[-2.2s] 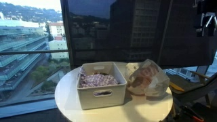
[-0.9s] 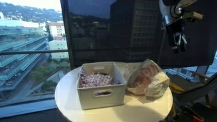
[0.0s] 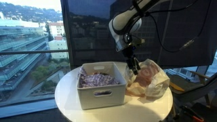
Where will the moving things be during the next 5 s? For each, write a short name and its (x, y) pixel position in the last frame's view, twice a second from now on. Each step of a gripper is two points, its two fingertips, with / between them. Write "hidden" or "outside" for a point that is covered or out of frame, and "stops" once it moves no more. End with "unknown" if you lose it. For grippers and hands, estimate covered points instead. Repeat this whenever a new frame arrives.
purple patterned cloth: (98, 82) (98, 82) (98, 82) (98, 82) (98, 83) (99, 85) (99, 81) (99, 76) (100, 60) (105, 41) (121, 40)
gripper: (140, 69)/(138, 74) (120, 77)/(119, 84) (103, 75)/(102, 82) (99, 76)/(98, 82) (104, 81)/(104, 86) (108, 89)/(108, 91) (106, 85)/(106, 85) (103, 69)/(103, 70) (100, 44)/(100, 45) (110, 18)/(110, 19) (132, 2)/(131, 2)

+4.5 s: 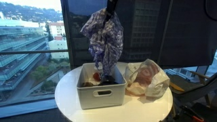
purple patterned cloth: (104, 41) (120, 40) (136, 40) (150, 41) (149, 54) (148, 66) (146, 74) (146, 81) (146, 86) (146, 88) (146, 88)
white and red plastic bag: (147, 79) (147, 79) (147, 79) (148, 80) (148, 81) (148, 82) (148, 84) (148, 86) stops
gripper: (109, 20)/(108, 20) (131, 2)/(130, 3) outside (156, 20)/(155, 21) (153, 41)/(152, 41) (153, 50)/(153, 50) (150, 62)/(150, 63) (150, 71)/(150, 72) (149, 78)/(149, 78) (147, 84)/(147, 84) (146, 82)/(146, 83)

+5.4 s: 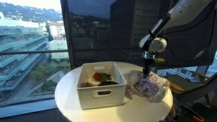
purple patterned cloth: (147, 86) (148, 86) (148, 85) (148, 85) (149, 86) (148, 86) (147, 86) (147, 87) (147, 86) (147, 86) (142, 85)
gripper: (147, 79)/(146, 79) (148, 76)/(145, 77) (146, 64)/(142, 64) (140, 69)/(136, 72) (138, 75)/(132, 77) (138, 77)/(132, 77) (136, 79)/(130, 79) (133, 79)/(129, 79) (132, 79)/(131, 79) (129, 77)/(129, 77) (123, 72)/(123, 72)

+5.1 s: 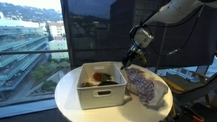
purple patterned cloth: (141, 85) (131, 77) (131, 75) (131, 69) (132, 65) (134, 67) (135, 71) stops
white and red plastic bag: (145, 87) (137, 82) (137, 80) (135, 76) (134, 72) (133, 72) (134, 75) stops
gripper: (122, 70)/(122, 70) (118, 58)/(118, 58) (122, 54)/(122, 54) (123, 48)/(123, 48) (125, 38)/(125, 38) (128, 41)/(128, 41) (131, 52)/(129, 52) (141, 52)/(135, 52) (145, 59)/(138, 59) (144, 64)/(137, 63) (142, 64)/(139, 64)

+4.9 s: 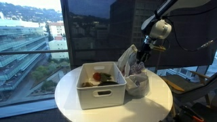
gripper: (143, 64)/(138, 64) (140, 64)/(140, 64) (139, 61)/(139, 61) (139, 63)/(138, 63) (137, 68)/(136, 68) (135, 68)/(133, 69) (140, 63)/(136, 65) (129, 72)/(126, 77) (115, 74)/(112, 80) (115, 74)/(112, 80) (116, 77)/(113, 82)

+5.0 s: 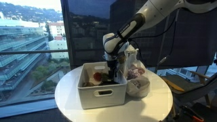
black bowl: (108, 88) (109, 88) (109, 87) (109, 86) (107, 84) (102, 77) (102, 66) (103, 65) (103, 75) (102, 85) (101, 88)
gripper: (116, 77)/(113, 82) (116, 82)/(114, 87) (116, 86)/(115, 89) (115, 85)/(114, 86) (113, 83)/(113, 83) (109, 75)/(108, 75) (109, 62)/(108, 63) (115, 53)/(115, 54) (130, 49)/(129, 49) (140, 55)/(140, 54) (139, 61)/(136, 59)

